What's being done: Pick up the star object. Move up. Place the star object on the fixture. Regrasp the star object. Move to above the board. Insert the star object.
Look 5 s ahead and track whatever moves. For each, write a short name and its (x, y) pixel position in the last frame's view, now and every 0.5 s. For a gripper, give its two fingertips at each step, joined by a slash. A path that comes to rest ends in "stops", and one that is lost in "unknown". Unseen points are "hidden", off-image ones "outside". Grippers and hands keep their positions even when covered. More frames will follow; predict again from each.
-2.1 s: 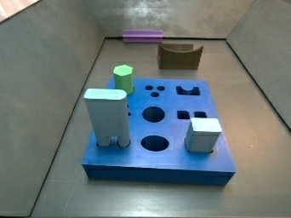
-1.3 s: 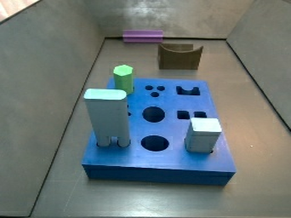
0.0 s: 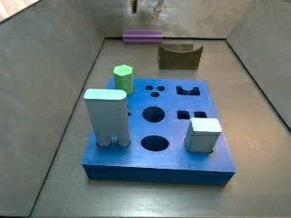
gripper: (155, 20)/(136, 14) (152, 30)/(139, 22) (154, 31)/(145, 24) (154, 35)/(151, 26) (149, 31)/(147, 23) (146, 33)/(145, 25) (148, 33)/(147, 26) (149, 36)/(147, 28) (148, 43)/(147, 35) (148, 47)/(147, 38) (148, 53)/(147, 43)

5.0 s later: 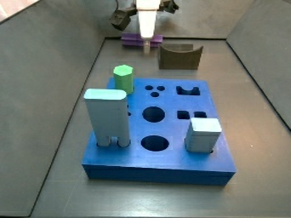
purple star peg: (142, 40) (142, 42) (142, 43) (143, 36) (143, 27) (144, 20) hidden hidden (151, 1) (158, 2) (160, 2)
gripper: (148, 53)/(147, 43) (148, 50)/(148, 45) (148, 50)/(147, 46) (150, 49)/(149, 45) (149, 37)/(149, 34) (150, 26)/(150, 23) (151, 14)/(150, 12) (151, 0)/outside (162, 5)/(158, 3) (170, 8)/(162, 6) (172, 7)/(160, 7)

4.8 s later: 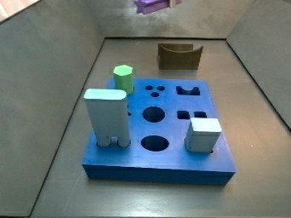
purple star peg: (158, 3) (164, 1) (180, 0) (186, 0) (184, 9) (183, 22) (182, 39) (182, 42) stops
gripper: (171, 8)/(161, 7) (179, 6)/(166, 7) (189, 5)/(174, 8) (194, 5)/(179, 7) (189, 14)/(175, 14) (187, 36)/(174, 35) (187, 52)/(175, 52) (197, 44)/(170, 43) (201, 27)/(172, 26) (209, 10)/(177, 7) outside

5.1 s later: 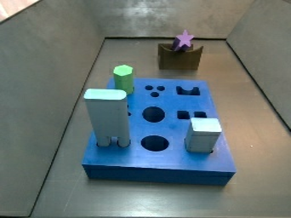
purple star peg: (182, 42) (182, 42) (182, 42) (182, 42) (182, 42) (182, 42) (182, 42) (182, 42) (181, 42) (180, 31) (180, 11)
gripper: outside outside outside outside outside outside (205, 8)/(172, 5) (201, 29)/(171, 29) (198, 44)/(170, 44) (190, 34)/(176, 35) (190, 10)/(175, 11)

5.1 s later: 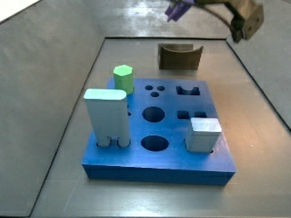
purple star peg: (181, 7) (176, 0) hidden hidden hidden (147, 0) (145, 3) (141, 20) (136, 37) (132, 56) (127, 69)
gripper: (190, 5)/(175, 6) outside outside outside outside outside outside outside (151, 14)/(126, 9) (144, 42)/(125, 35) (141, 55)/(124, 47)

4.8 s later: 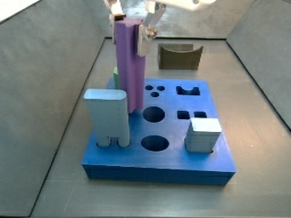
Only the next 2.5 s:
purple star peg: (130, 67) (122, 71) (114, 74) (112, 80) (115, 88) (119, 95)
gripper: (142, 53)/(124, 45) (133, 57)/(116, 49) (118, 59)/(100, 51) (121, 64)/(103, 56) (129, 69)/(111, 61) (130, 87)/(113, 79)

